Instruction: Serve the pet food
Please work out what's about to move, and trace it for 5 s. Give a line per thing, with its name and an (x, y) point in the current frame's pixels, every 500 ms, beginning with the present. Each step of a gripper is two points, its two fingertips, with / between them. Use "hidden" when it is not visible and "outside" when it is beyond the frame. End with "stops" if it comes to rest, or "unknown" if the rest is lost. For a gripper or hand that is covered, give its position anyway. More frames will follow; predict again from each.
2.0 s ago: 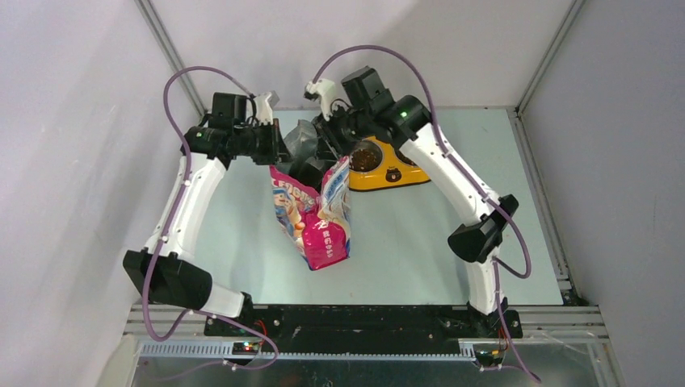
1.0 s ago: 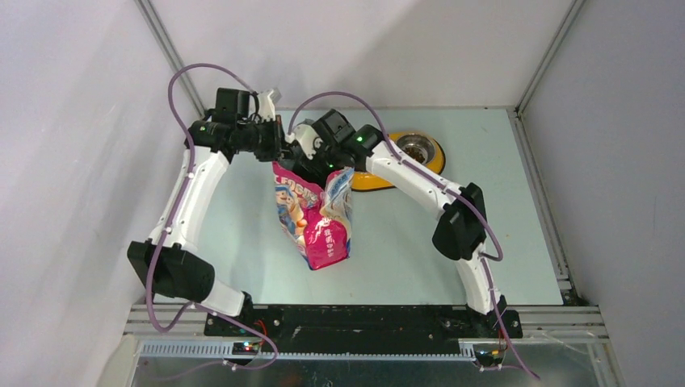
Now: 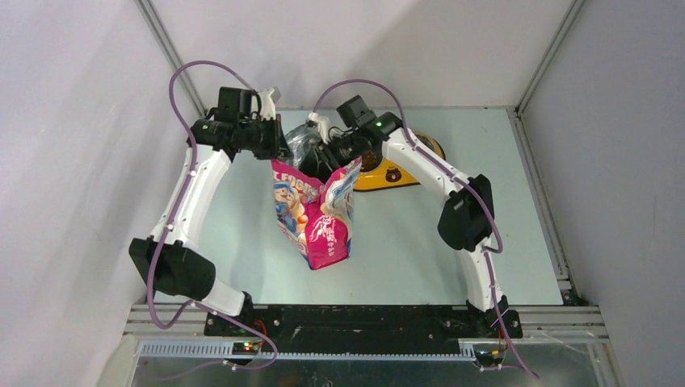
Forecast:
clear plastic scoop: hidden hidden (314, 161) (315, 155) (327, 147) (325, 149) (324, 149) (322, 147) stops
robot's left gripper: (292, 155)/(292, 155) (289, 155)/(289, 155) (287, 154)/(287, 154) (286, 154)/(286, 154) (279, 155)/(279, 155) (277, 156)/(277, 156) (275, 156)/(275, 156) (275, 156)/(275, 156) (276, 156)/(276, 156) (274, 156)/(274, 156) (268, 157)/(268, 157)
robot's right gripper: (316, 188)/(319, 185) (320, 169)/(322, 168) (320, 144)/(322, 147) (325, 140)/(327, 143) (355, 124)/(357, 128) (354, 127)/(356, 131) (352, 128)/(354, 131) (347, 128)/(349, 130) stops

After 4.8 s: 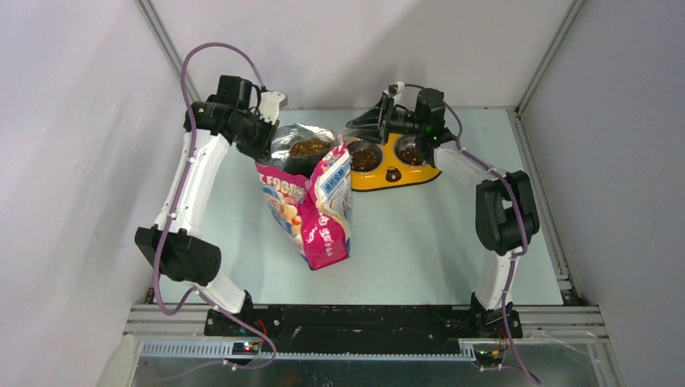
clear plastic scoop: (318, 144) (325, 138) (364, 124) (404, 111) (433, 116) (440, 134) (438, 148) (435, 149) (431, 147) (427, 145) (424, 160)
robot's right gripper: (347, 126)/(347, 130) (355, 121)/(355, 126) (394, 103)/(393, 108) (436, 105)/(435, 110) (465, 111)/(463, 115) (468, 129)/(468, 134) (463, 142)/(464, 147) (452, 133)/(456, 136) (427, 135)/(432, 134) stops

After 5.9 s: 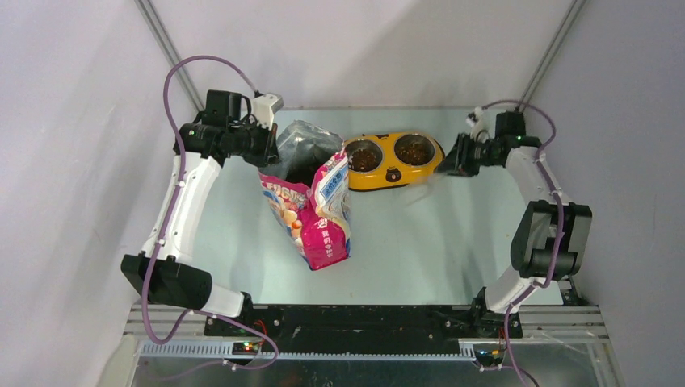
pink and blue cat food bag: (308, 191) (308, 191) (308, 191) (308, 191) (308, 191) (308, 191) (308, 191) (311, 193) (317, 196) (322, 194) (328, 193)
clear plastic scoop: (418, 190) (403, 230) (406, 245) (417, 247) (428, 244) stops
robot's left gripper: (281, 160)/(281, 160) (283, 159)/(283, 159) (284, 159)/(284, 159) (284, 160)/(284, 160) (280, 159)/(287, 161) (271, 124)/(282, 129) (287, 132)/(296, 135) (295, 138)/(297, 139) (280, 140)/(280, 140) (277, 149)/(289, 151) (257, 154)/(272, 180)
robot's right gripper: (435, 170)/(438, 172) (421, 216)/(424, 219) (419, 222)/(425, 227) (422, 221)/(433, 227) (423, 212)/(440, 219) (402, 166)/(417, 160) (323, 184)/(327, 153) (295, 202)/(295, 186) (322, 201)/(322, 201) (366, 182)/(365, 177) (387, 187)/(392, 158)

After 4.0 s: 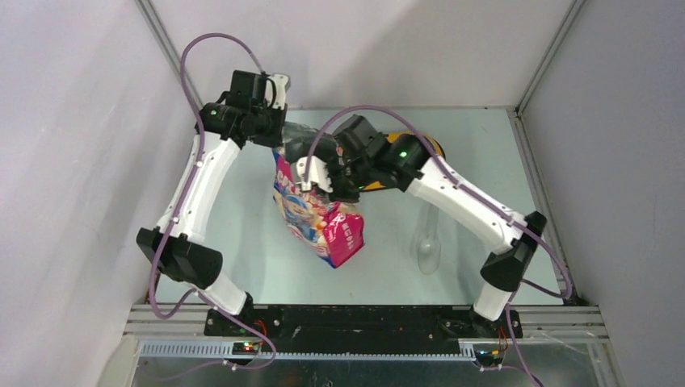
pink and blue cat food bag: (317, 196) (322, 194) (328, 193) (332, 192) (333, 192) (337, 192) (341, 193) stops
robot's left gripper: (280, 140)/(280, 140) (277, 148)/(289, 150) (257, 154)/(272, 180) (278, 144)/(285, 170) (295, 156)/(295, 156) (277, 163)/(277, 163) (285, 173)/(285, 173) (285, 173)/(285, 173) (297, 159)/(303, 179) (312, 167)/(312, 167) (311, 170)/(311, 170)
robot's right gripper: (323, 201)/(323, 201) (367, 182)/(366, 176) (387, 187)/(392, 159) (365, 195)/(371, 173) (365, 179)/(366, 177) (394, 161)/(394, 161) (391, 166)/(395, 155) (368, 174)/(369, 163) (374, 163)/(374, 163) (376, 165)/(376, 162) (340, 172)/(340, 157)

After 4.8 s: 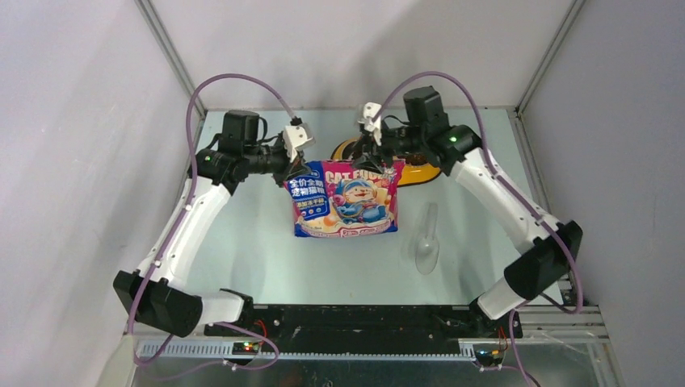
robot's left gripper: (311, 170)/(311, 170) (312, 169)/(312, 170) (325, 164)/(326, 167) (326, 161)/(327, 166) (319, 165)/(320, 167) (304, 169)/(304, 169) stops
robot's right gripper: (351, 166)/(352, 151) (334, 168)/(334, 168) (338, 169)/(339, 160) (354, 162)/(354, 160) (358, 164)/(358, 164) (359, 163)/(359, 163) (358, 165)/(358, 165) (335, 179)/(336, 168) (324, 169)/(324, 169) (325, 165)/(325, 163) (341, 163)/(341, 163)

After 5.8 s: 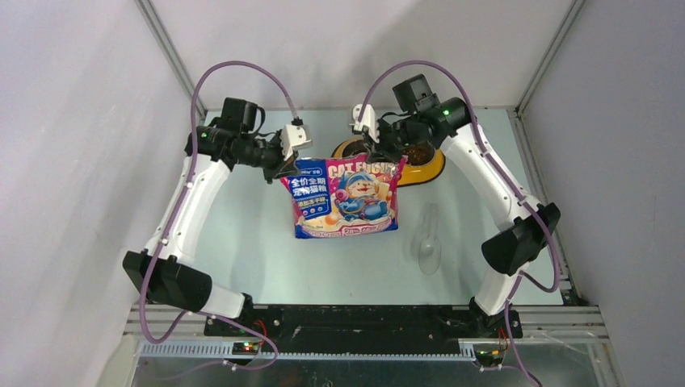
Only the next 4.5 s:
pink and blue cat food bag: (344, 196) (344, 195) (346, 195) (352, 192) (352, 193) (352, 193) (352, 194) (357, 195) (363, 197) (366, 197)
robot's left gripper: (299, 173)/(299, 173) (300, 173)/(300, 173) (300, 173)/(300, 173) (286, 173)/(286, 173) (283, 146)/(295, 172) (347, 140)/(354, 161) (350, 160)/(351, 163) (347, 163)/(347, 163) (347, 166)/(347, 166) (311, 169)/(311, 169)
robot's right gripper: (368, 160)/(368, 160) (384, 158)/(384, 157) (397, 156)/(397, 156) (406, 155)/(406, 155) (404, 161)/(407, 145) (375, 165)/(376, 152) (364, 165)/(365, 156) (366, 161)/(366, 161) (384, 166)/(384, 166) (391, 166)/(391, 166)

